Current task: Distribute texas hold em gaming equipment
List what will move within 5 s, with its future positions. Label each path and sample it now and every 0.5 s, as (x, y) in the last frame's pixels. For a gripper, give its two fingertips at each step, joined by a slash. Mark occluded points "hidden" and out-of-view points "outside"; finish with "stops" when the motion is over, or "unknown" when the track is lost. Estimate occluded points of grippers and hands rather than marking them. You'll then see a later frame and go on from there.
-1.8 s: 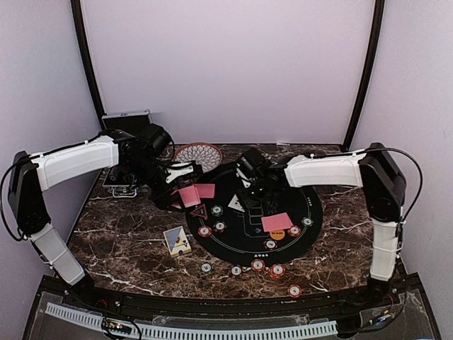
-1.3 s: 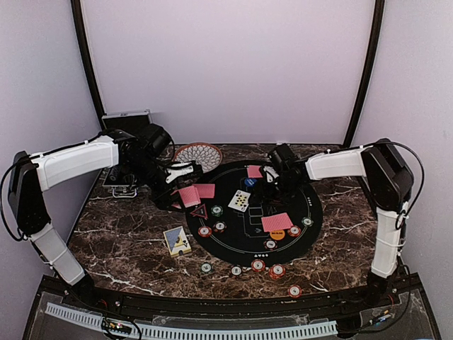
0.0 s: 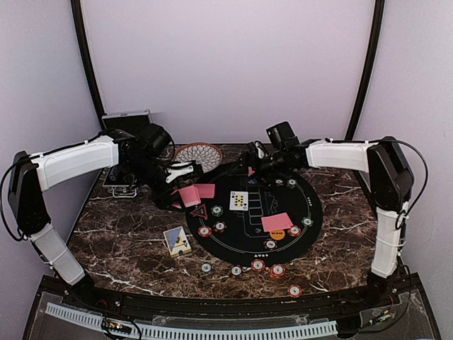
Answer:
playing card with red pips: (189, 195) (190, 193) (191, 191) (192, 191) (193, 191) (195, 191) (199, 189) (218, 214) stops
robot's right gripper: (228, 174)/(242, 185) (203, 179)/(214, 194) (190, 185)/(201, 199) (184, 195)/(195, 209) (193, 193)/(203, 207) (198, 192)/(206, 203) (206, 189)/(208, 193) (205, 187)/(209, 194) (220, 198)/(231, 206) (223, 212)/(233, 220) (221, 211)/(228, 219)

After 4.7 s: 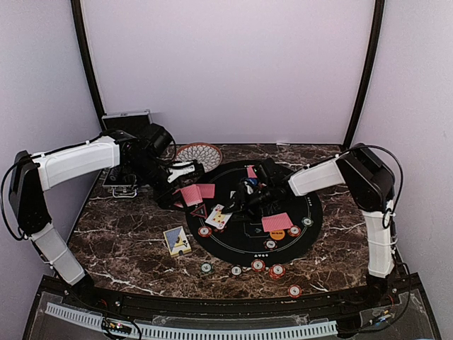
playing card with red pips: (219, 217) (217, 217) (214, 217) (215, 213) (246, 201) stops
robot's right gripper: (223, 212)/(231, 220) (221, 212)/(226, 217) (222, 215)/(223, 216) (223, 209)/(223, 209) (254, 197)/(254, 197) (258, 200)/(258, 200) (254, 189)/(265, 196) (232, 183)/(249, 192) (215, 175)/(230, 191) (204, 179)/(217, 196) (195, 186)/(208, 202)

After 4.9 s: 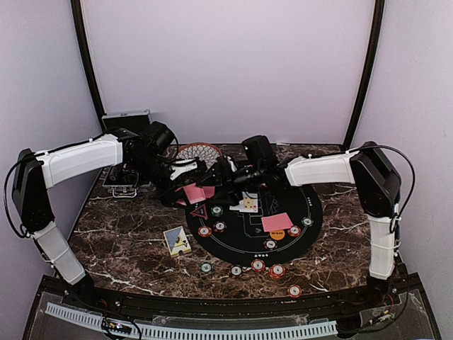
playing card with red pips: (194, 193) (195, 192) (195, 193) (196, 194) (198, 194) (202, 192) (211, 187) (247, 172) (259, 186) (261, 196) (261, 202)
robot's right gripper: (197, 185)/(210, 201) (188, 191)/(200, 206) (185, 199)/(197, 212) (193, 199)/(201, 209) (197, 199)/(204, 207) (207, 196)/(211, 201) (215, 190)/(215, 191) (251, 173)/(251, 173) (268, 185)/(268, 185) (258, 198)/(261, 195) (248, 209)/(259, 198)

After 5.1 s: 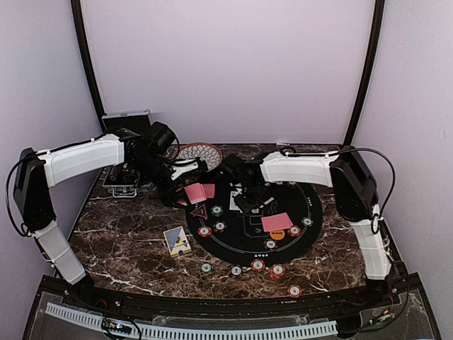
robot's right gripper: (248, 209)/(261, 200) (255, 187)/(271, 190) (216, 184)/(228, 196) (203, 187)/(214, 200) (190, 187)/(200, 201) (189, 192)/(199, 205) (193, 196)/(201, 206) (199, 194)/(206, 204) (191, 196)/(199, 208) (196, 199)/(203, 208) (204, 194)/(208, 200)

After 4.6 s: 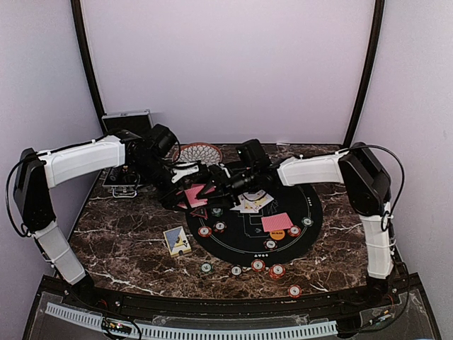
red-backed playing card: (196, 195) (196, 194) (196, 194) (196, 194) (197, 194) (223, 185) (259, 191) (265, 201) stops
robot's right gripper: (199, 198)/(206, 206) (204, 194)/(208, 198) (205, 191)/(207, 194) (203, 193)/(205, 196) (205, 195)/(205, 195) (233, 182)/(233, 182) (268, 190)/(268, 190) (277, 203)/(277, 203) (276, 198)/(285, 203) (226, 179)/(237, 191) (205, 183)/(215, 196)

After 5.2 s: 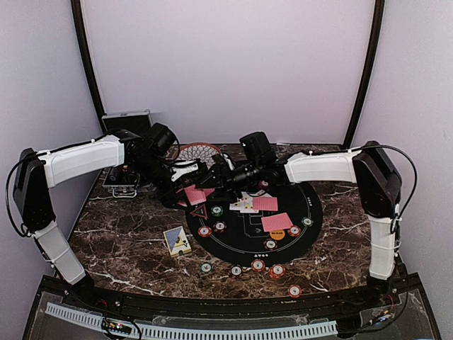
deck of red-backed cards: (195, 194) (195, 195) (195, 195) (195, 196) (194, 196) (190, 194) (184, 199) (178, 199) (175, 198) (171, 202) (167, 211)
red-backed playing card: (195, 193) (195, 194) (195, 195) (199, 193) (215, 190) (251, 187) (266, 197) (271, 202) stops
robot's left gripper: (187, 193)/(190, 208) (187, 193)/(190, 208) (186, 194)/(189, 209) (186, 194)/(189, 209) (186, 194)/(190, 209) (184, 192)/(188, 208) (175, 198)/(180, 212) (167, 196)/(172, 211) (165, 197)/(171, 210) (160, 197)/(166, 211) (149, 214)/(157, 227)
robot's right gripper: (197, 188)/(207, 200) (188, 194)/(199, 205) (195, 196)/(203, 204) (204, 193)/(207, 197) (212, 189)/(212, 189) (251, 180)/(251, 180) (275, 195)/(275, 195) (278, 200)/(279, 200) (278, 200)/(284, 203) (282, 189)/(298, 195) (288, 192)/(308, 199)

